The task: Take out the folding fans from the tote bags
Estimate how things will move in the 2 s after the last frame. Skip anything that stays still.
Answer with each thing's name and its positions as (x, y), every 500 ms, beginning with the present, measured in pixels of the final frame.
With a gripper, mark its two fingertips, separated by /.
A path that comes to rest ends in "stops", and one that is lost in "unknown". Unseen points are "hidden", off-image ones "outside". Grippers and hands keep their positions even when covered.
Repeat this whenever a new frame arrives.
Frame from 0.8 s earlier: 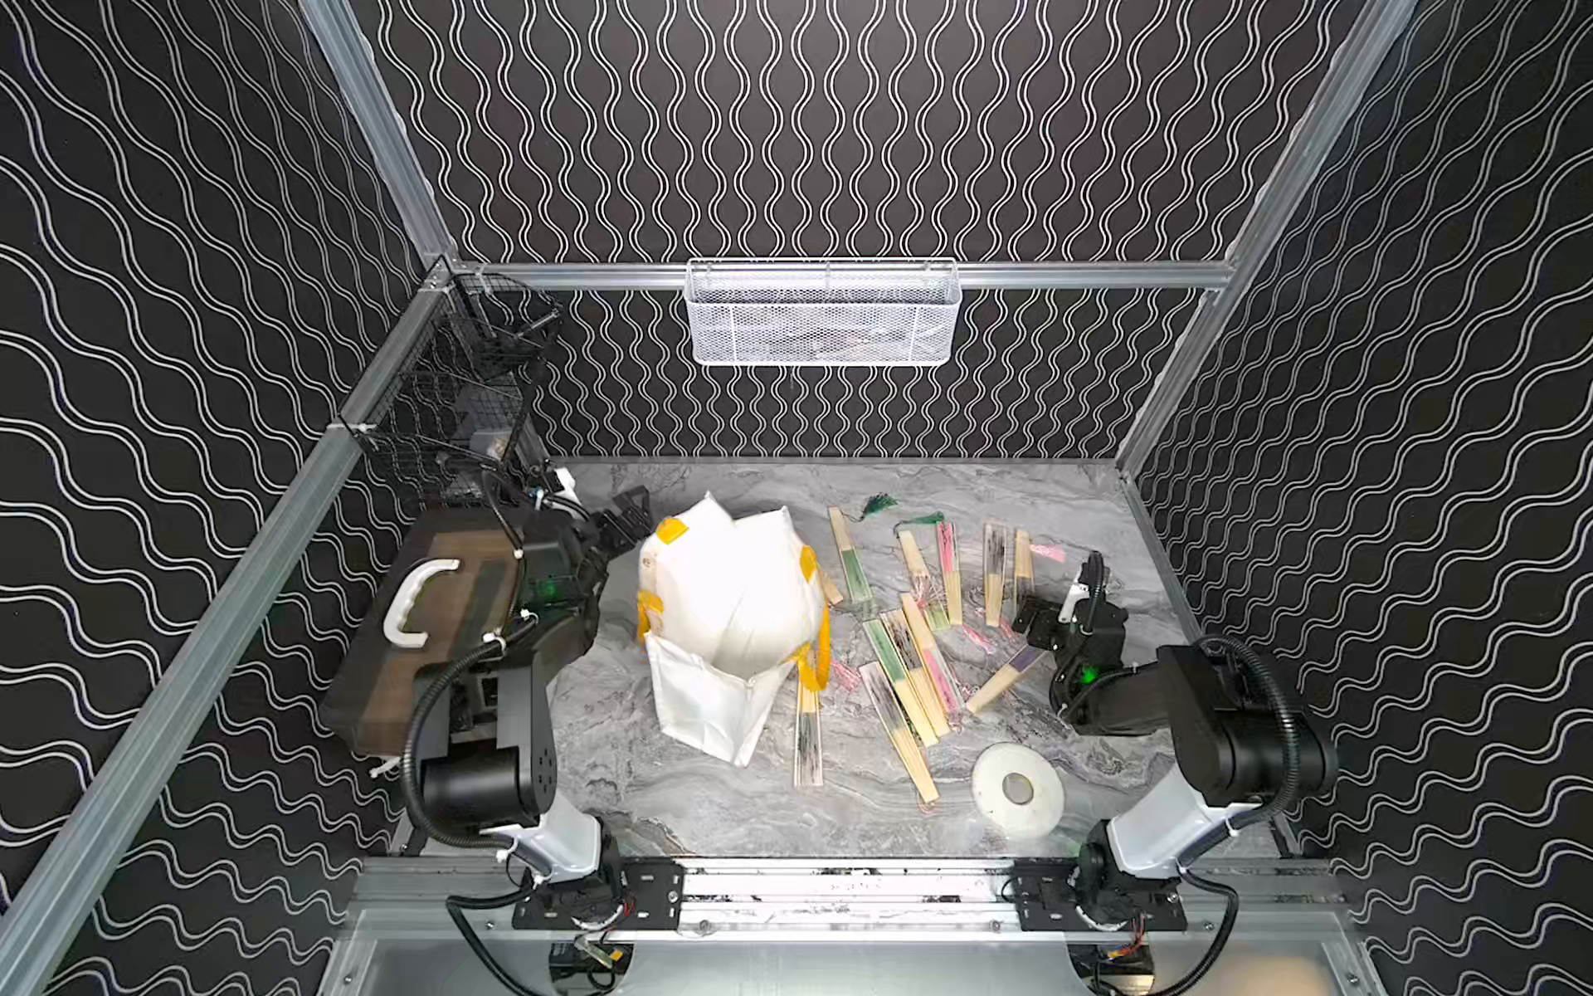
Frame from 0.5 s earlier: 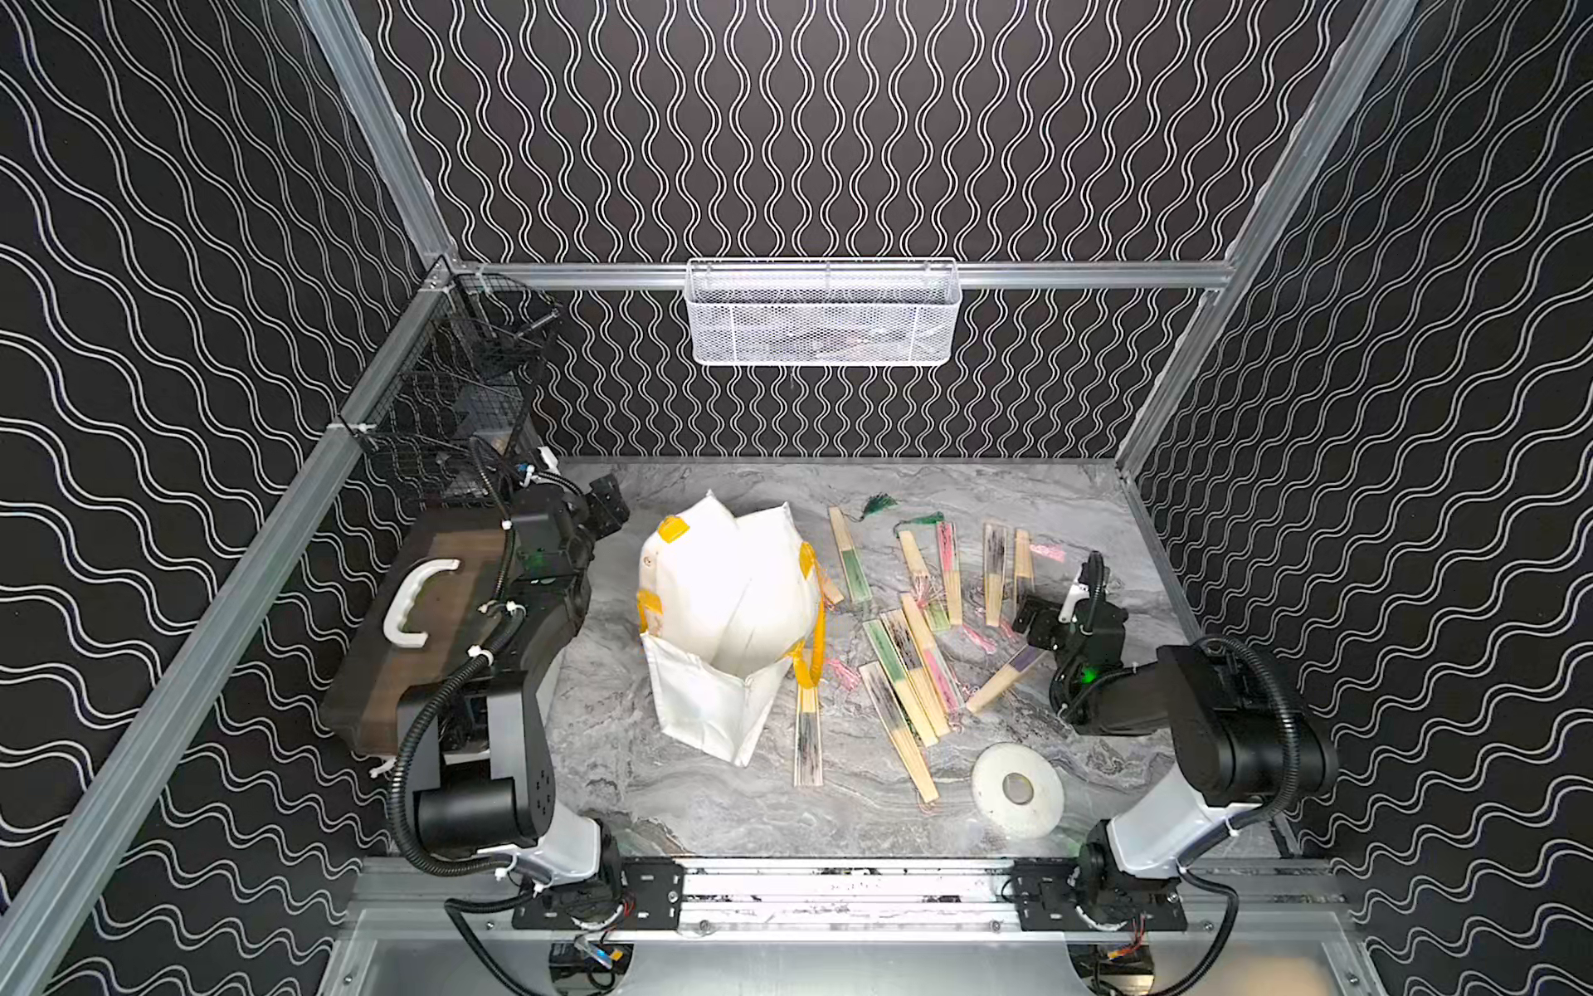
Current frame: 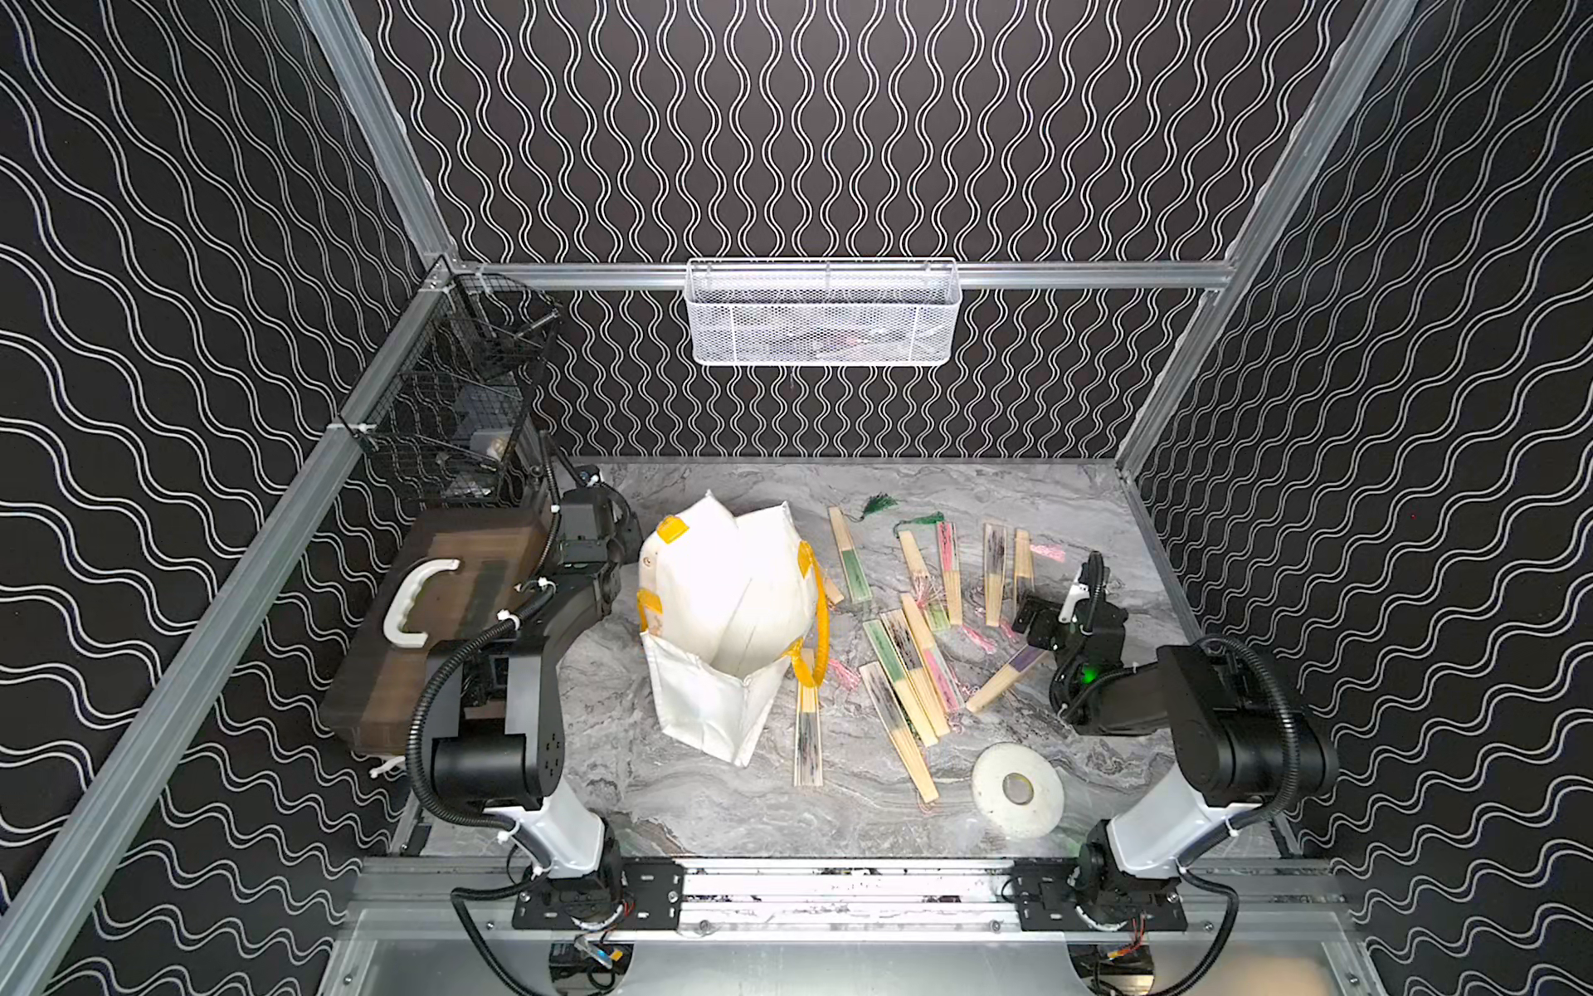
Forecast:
robot's left gripper: (599, 530)/(632, 524) (628, 567)/(665, 566) (628, 577)/(678, 582) (635, 606)/(693, 611) (636, 596)/(696, 600)

